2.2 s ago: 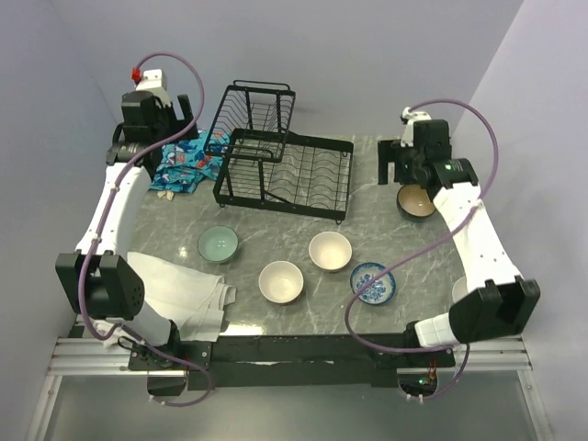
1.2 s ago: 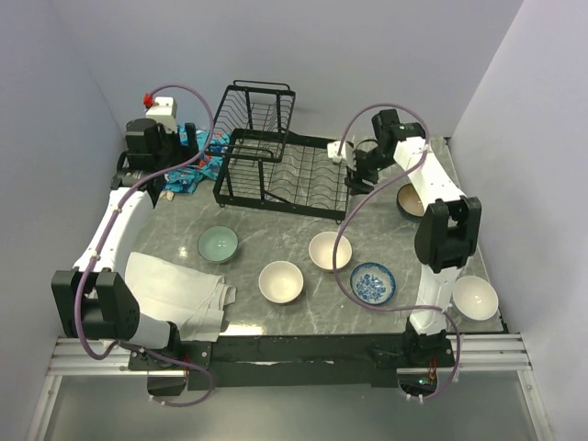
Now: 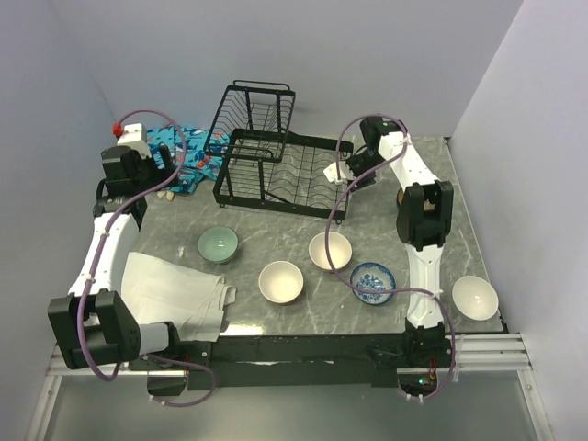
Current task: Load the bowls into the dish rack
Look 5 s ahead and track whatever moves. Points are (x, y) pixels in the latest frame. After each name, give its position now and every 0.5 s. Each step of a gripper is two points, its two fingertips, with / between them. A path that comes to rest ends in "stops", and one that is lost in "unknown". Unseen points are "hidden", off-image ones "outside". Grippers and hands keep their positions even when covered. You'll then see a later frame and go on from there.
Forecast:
black wire dish rack: (277, 158) (277, 158) (281, 160) (286, 162) (291, 163) (298, 161) (309, 159) (320, 159) stops
cream bowl with tan patterned outside: (330, 251) (330, 251) (330, 251) (329, 252) (329, 254) (328, 255) (326, 260) (324, 264) stops
robot's left gripper: (144, 174)/(175, 169) (137, 177)/(168, 170) (138, 176)/(169, 169) (197, 196)/(197, 196) (228, 169)/(228, 169) (245, 155)/(245, 155) (261, 142)/(261, 142) (280, 130)/(280, 130) (276, 120)/(278, 120) (273, 118)/(277, 119) (238, 141)/(252, 144)
robot's right gripper: (354, 190)/(347, 178) (351, 185)/(348, 180) (354, 192)/(352, 189) (361, 206)/(359, 204) (359, 206)/(358, 204) (359, 206)/(359, 203) (364, 217)/(364, 214) (362, 228)/(362, 226) (332, 226)/(332, 226) (317, 226)/(317, 226) (316, 224)/(316, 224)

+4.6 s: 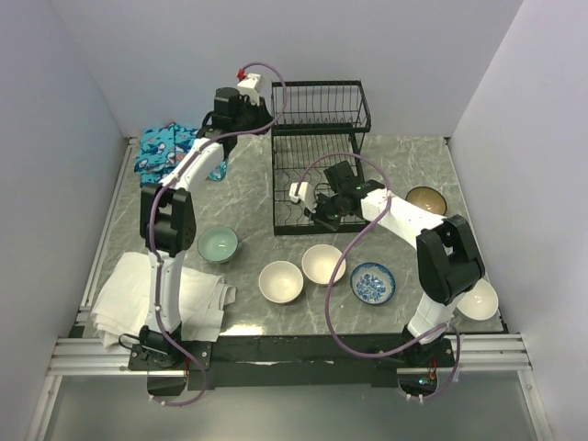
cream bowl with tan patterned outside: (323, 265) (323, 265) (323, 265) (323, 265) (323, 265) (323, 265) (323, 265) (323, 265) hidden (315, 180) (336, 172)
robot's left gripper: (269, 120)/(273, 121) (229, 140)/(248, 147) (261, 197)/(277, 218) (308, 244)/(314, 267) (320, 257)/(324, 278) (325, 266)/(328, 284) (332, 267)/(335, 282) (332, 277)/(333, 281) (337, 229)/(337, 230) (321, 185)/(321, 186) (336, 168)/(336, 168)
robot's right gripper: (316, 225)/(316, 225) (316, 224)/(316, 222) (339, 191)/(353, 173) (376, 174)/(399, 169) (396, 188)/(422, 184) (398, 198)/(423, 196) (399, 199)/(423, 198) (397, 201)/(421, 199) (391, 196)/(412, 195) (395, 157)/(415, 155) (391, 161)/(410, 159)

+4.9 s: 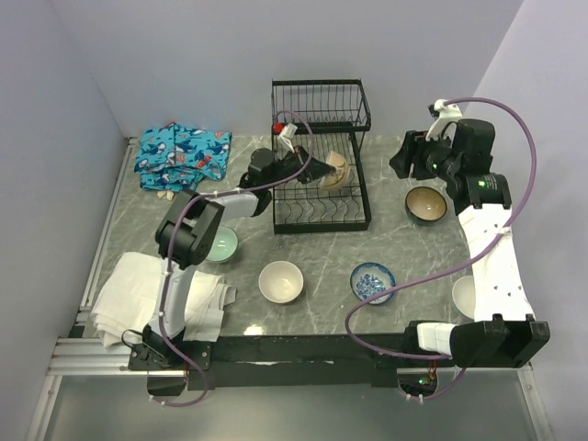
cream bowl with tan patterned outside: (335, 172) (342, 174) (354, 172) (365, 167) (360, 166) (357, 163) (356, 159) (355, 163) (350, 174) stops
robot's left gripper: (335, 169)/(335, 169) (344, 167)/(344, 167) (358, 164)/(358, 164) (359, 164)/(359, 164) (356, 166)/(357, 166) (359, 160)/(359, 160) (358, 161)/(358, 161) (358, 162)/(359, 162) (345, 170)/(345, 170) stops
robot's right gripper: (391, 161)/(411, 158) (390, 165)/(409, 163) (387, 166)/(405, 165) (387, 168)/(405, 167) (387, 170)/(404, 168) (385, 169)/(402, 167) (382, 174)/(398, 173) (381, 172)/(397, 171) (368, 172)/(383, 174) (361, 164)/(375, 169) (343, 156)/(361, 160)

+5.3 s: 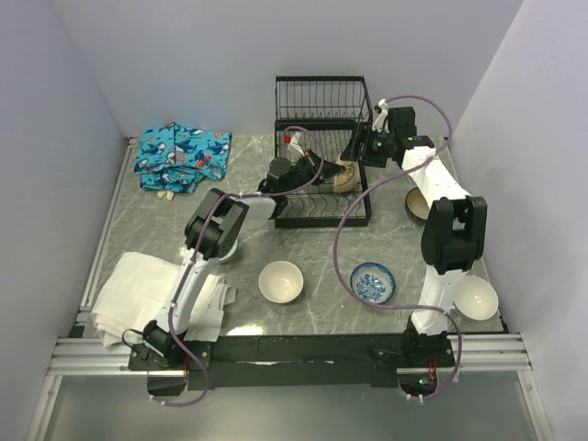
black wire dish rack: (323, 152) (323, 152) (322, 152) (322, 152) (322, 152) (322, 152) (321, 152) (320, 152) (317, 154) (309, 167) (304, 173)
cream bowl with tan patterned outside: (345, 175) (344, 169) (343, 165) (343, 164) (343, 164) (342, 163) (339, 163) (337, 163) (334, 166) (322, 181) (317, 187)
robot's left gripper: (343, 167)/(343, 167) (342, 163)/(342, 163) (340, 158)/(340, 158) (340, 156)/(340, 156) (344, 159)/(344, 159) (341, 157)/(342, 156) (335, 160)/(338, 158) (330, 166)/(341, 162) (316, 169)/(329, 164) (283, 206)/(301, 214) (268, 216)/(284, 231)
robot's right gripper: (341, 158)/(359, 162) (341, 161)/(358, 166) (338, 159)/(355, 163) (330, 159)/(348, 162) (329, 160)/(346, 162) (330, 157)/(347, 160) (330, 156)/(347, 159) (330, 155)/(347, 158) (335, 146)/(352, 148) (354, 156)/(372, 156) (360, 169)/(378, 168)

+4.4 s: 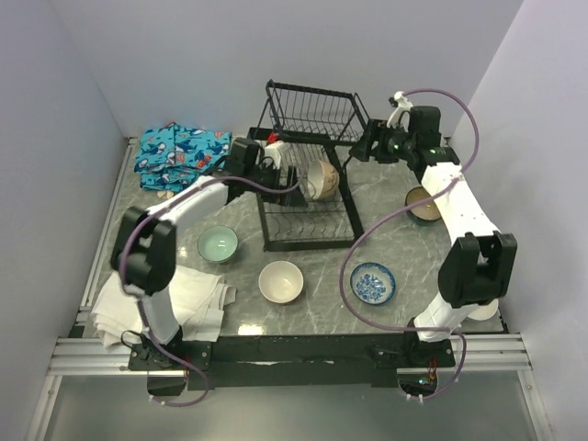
black wire dish rack: (310, 166) (304, 172) (299, 178) (299, 178) (303, 174) (314, 170) (322, 167) (324, 168) (329, 174) (327, 172) (323, 170)
cream bowl with tan patterned outside: (322, 180) (318, 187) (313, 193) (314, 194) (319, 189) (331, 183) (339, 178) (341, 176) (344, 181) (342, 179) (339, 177)
cream bowl with reddish outside: (281, 282) (279, 282) (277, 283) (274, 284) (271, 287) stops
robot's left gripper: (290, 201)/(307, 205) (270, 216)/(286, 231) (268, 212)/(284, 227) (268, 209)/(284, 225) (272, 208)/(289, 223) (289, 196)/(304, 209) (309, 188)/(323, 200) (314, 193)/(324, 209) (322, 208)/(328, 230) (351, 204)/(350, 231) (346, 160)/(349, 195)
robot's right gripper: (351, 152)/(369, 152) (360, 169)/(378, 168) (356, 155)/(373, 155) (350, 141)/(364, 141) (360, 139)/(360, 139) (364, 124)/(364, 124) (367, 114)/(367, 114) stops

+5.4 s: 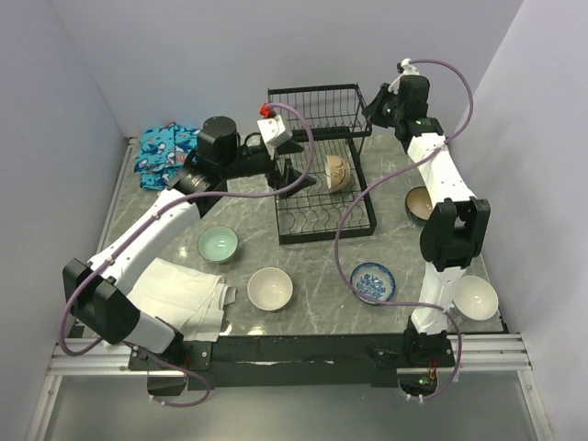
blue and white floral bowl: (372, 283) (372, 283) (372, 283) (372, 283) (372, 283) (372, 283) (372, 283) (356, 250) (330, 196) (324, 179) (324, 174)
robot's left gripper: (304, 150)/(316, 181) (294, 164)/(308, 190) (319, 193)/(327, 225) (353, 271)/(345, 297) (365, 293)/(359, 311) (370, 298)/(365, 312) (370, 298)/(367, 308) (368, 298)/(368, 299) (331, 191)/(332, 192) (323, 178)/(323, 178) (323, 171)/(323, 170)
robot's right gripper: (365, 111)/(365, 111) (364, 100)/(379, 104) (405, 147)/(429, 146) (417, 160)/(443, 158) (416, 163)/(441, 163) (422, 163)/(448, 163) (423, 162)/(448, 162) (426, 161)/(450, 161) (424, 141)/(446, 143) (432, 128)/(454, 129) (430, 129)/(449, 130)

